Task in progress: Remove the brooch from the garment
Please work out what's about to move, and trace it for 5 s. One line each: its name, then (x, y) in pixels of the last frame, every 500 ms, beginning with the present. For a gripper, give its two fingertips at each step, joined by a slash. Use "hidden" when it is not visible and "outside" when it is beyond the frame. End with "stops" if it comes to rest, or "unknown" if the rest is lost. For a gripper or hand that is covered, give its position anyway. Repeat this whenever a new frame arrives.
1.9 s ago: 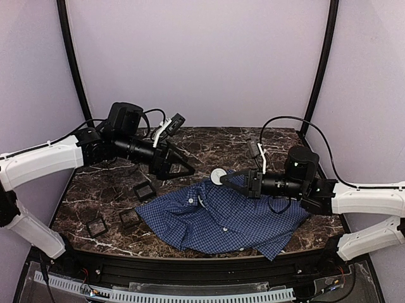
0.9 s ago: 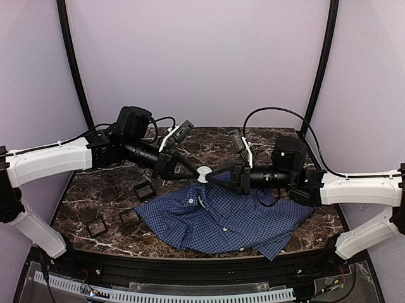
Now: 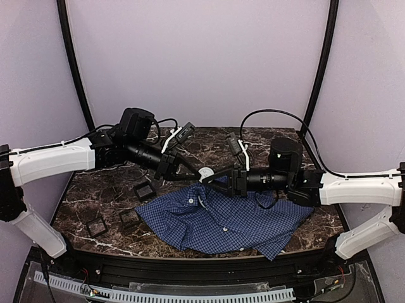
blue checked shirt: (225, 216) (225, 216) (225, 216) (225, 216) (225, 216) (225, 216) (225, 216) (225, 216) (226, 216) (231, 213) (234, 213)
round blue brooch with white back: (206, 175) (206, 175) (206, 176) (205, 177) (204, 177) (207, 176) (201, 176) (172, 164) (147, 168) hidden hidden
round portrait brooch with white back: (201, 201) (201, 201) (201, 201) (201, 201) (201, 201) (201, 201) (201, 201) (201, 201) (207, 204) (229, 196) (236, 195)
left gripper: (201, 175)/(201, 177) (201, 175)/(201, 178) (201, 176)/(201, 179) (201, 176)/(200, 179) (200, 177)/(199, 179) (202, 176)/(202, 179) (197, 176)/(197, 179) (169, 165)/(169, 167) (144, 168)/(144, 171) (140, 179)/(138, 181) (143, 184)/(141, 187)
right gripper: (202, 180)/(202, 182) (206, 181)/(206, 184) (205, 179)/(205, 181) (204, 177)/(204, 181) (203, 177)/(203, 180) (206, 177)/(206, 179) (209, 177)/(209, 180) (214, 187)/(214, 190) (216, 194)/(217, 197) (243, 183)/(244, 186) (250, 181)/(251, 184)

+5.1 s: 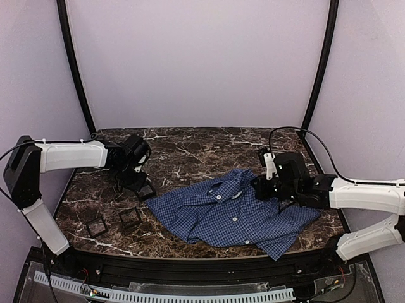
round portrait brooch with white back: (237, 195) (238, 198) (238, 199) (238, 200) (234, 202) (230, 199) (230, 199) (229, 199) (224, 198) (215, 190) (215, 190)
left gripper: (144, 185)/(141, 187) (145, 187)/(142, 189) (147, 190)/(143, 192) (153, 191)/(146, 194) (170, 176)/(167, 181) (206, 185)/(203, 190) (225, 194)/(222, 198) (227, 195)/(225, 198) (221, 188)/(219, 190) (211, 180)/(209, 183) (210, 182)/(208, 184)
right gripper: (251, 181)/(252, 184) (252, 184)/(253, 187) (252, 186)/(253, 188) (252, 186)/(253, 188) (246, 185)/(247, 188) (240, 180)/(241, 183) (238, 180)/(238, 182) (237, 178)/(237, 180) (236, 172)/(236, 174) (225, 177)/(225, 180) (208, 187)/(208, 190)

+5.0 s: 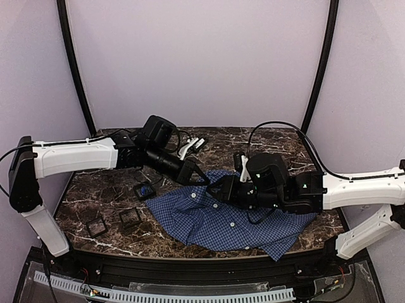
round portrait brooch with white back: (215, 190) hidden hidden (213, 194) (216, 192) (220, 184) (215, 170) (209, 173) (208, 178) (209, 180) (210, 181)
left gripper: (209, 182)/(208, 184) (211, 184)/(210, 187) (212, 185)/(211, 188) (208, 185)/(207, 188) (208, 184)/(207, 187) (208, 187)/(206, 190) (202, 168)/(201, 172) (204, 172)/(203, 177) (205, 175)/(203, 178) (206, 177)/(205, 180) (207, 179)/(206, 182)
right gripper: (207, 187)/(207, 191) (210, 188)/(211, 191) (211, 188)/(212, 192) (214, 193)/(215, 197) (218, 192)/(218, 196) (222, 182)/(222, 186) (220, 167)/(220, 169) (216, 169)/(216, 171) (213, 173)/(213, 176) (215, 175)/(215, 178) (216, 182)/(216, 186)

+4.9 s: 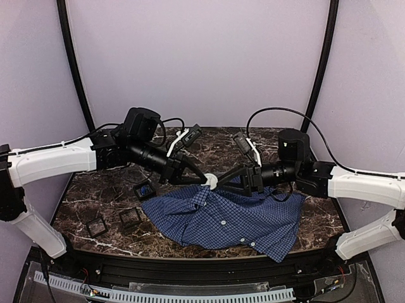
round portrait brooch with white back: (210, 181) (210, 181) (209, 181) (209, 179) (208, 178) (207, 181) (209, 184) (204, 183) (193, 184) (189, 185) (191, 186)
left gripper: (207, 179)/(206, 182) (207, 179)/(206, 182) (207, 179)/(206, 182) (207, 178)/(205, 180) (205, 177)/(204, 180) (206, 180)/(204, 183) (207, 182)/(206, 185) (202, 183)/(201, 185) (193, 183)/(190, 185) (189, 184)/(186, 187) (190, 185)/(187, 187)
right gripper: (216, 181)/(216, 186) (210, 186)/(210, 189) (209, 186)/(209, 188) (208, 183)/(208, 186) (206, 182)/(206, 185) (207, 182)/(207, 185) (211, 183)/(211, 187) (207, 202)/(208, 205) (204, 203)/(205, 206) (201, 204)/(202, 206) (194, 204)/(195, 207)

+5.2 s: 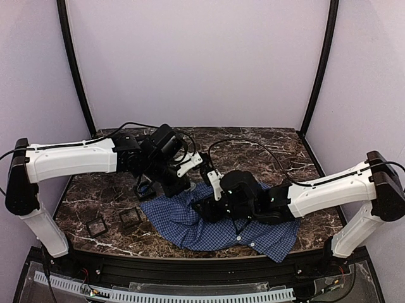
round portrait brooch with white back: (191, 186) (192, 187) hidden (195, 167) (203, 173) (203, 175) (203, 175) (204, 174) (204, 174) (202, 172) (177, 172)
left gripper: (190, 185)/(188, 187) (192, 186)/(189, 189) (189, 175)/(187, 178) (193, 165)/(192, 168) (201, 171)/(200, 174) (201, 173)/(200, 175) (201, 173)/(200, 175) (202, 172)/(200, 175) (202, 171)/(201, 175) (201, 170)/(199, 173) (176, 171)/(175, 174)
right gripper: (192, 205)/(192, 207) (202, 194)/(203, 197) (211, 191)/(213, 198) (215, 190)/(228, 208) (213, 179)/(216, 195) (206, 177)/(202, 183) (202, 177)/(202, 179) (203, 175)/(203, 178) (204, 174)/(204, 177) (209, 171)/(205, 176) (223, 165)/(218, 177)

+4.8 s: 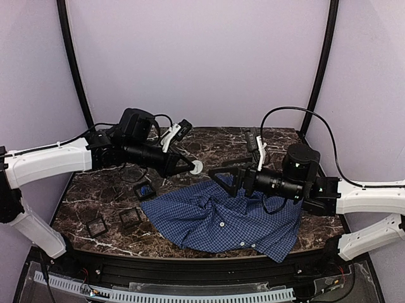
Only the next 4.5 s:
round portrait brooch with white back: (196, 167) (148, 180) hidden hidden hidden hidden (131, 220) stops
left gripper: (195, 166)/(194, 169) (147, 179)/(146, 182) (131, 205)/(129, 207) (129, 215)/(127, 217) (131, 217)/(128, 219) (137, 219)/(129, 222) (142, 197)/(138, 204) (130, 160)/(129, 167) (100, 158)/(100, 164) (97, 165)/(98, 171)
right gripper: (223, 163)/(209, 172) (224, 167)/(232, 183) (230, 169)/(243, 186) (235, 169)/(247, 187) (238, 171)/(250, 189) (239, 172)/(251, 190) (249, 167)/(259, 184) (270, 157)/(274, 170) (294, 162)/(295, 176) (300, 162)/(299, 179)

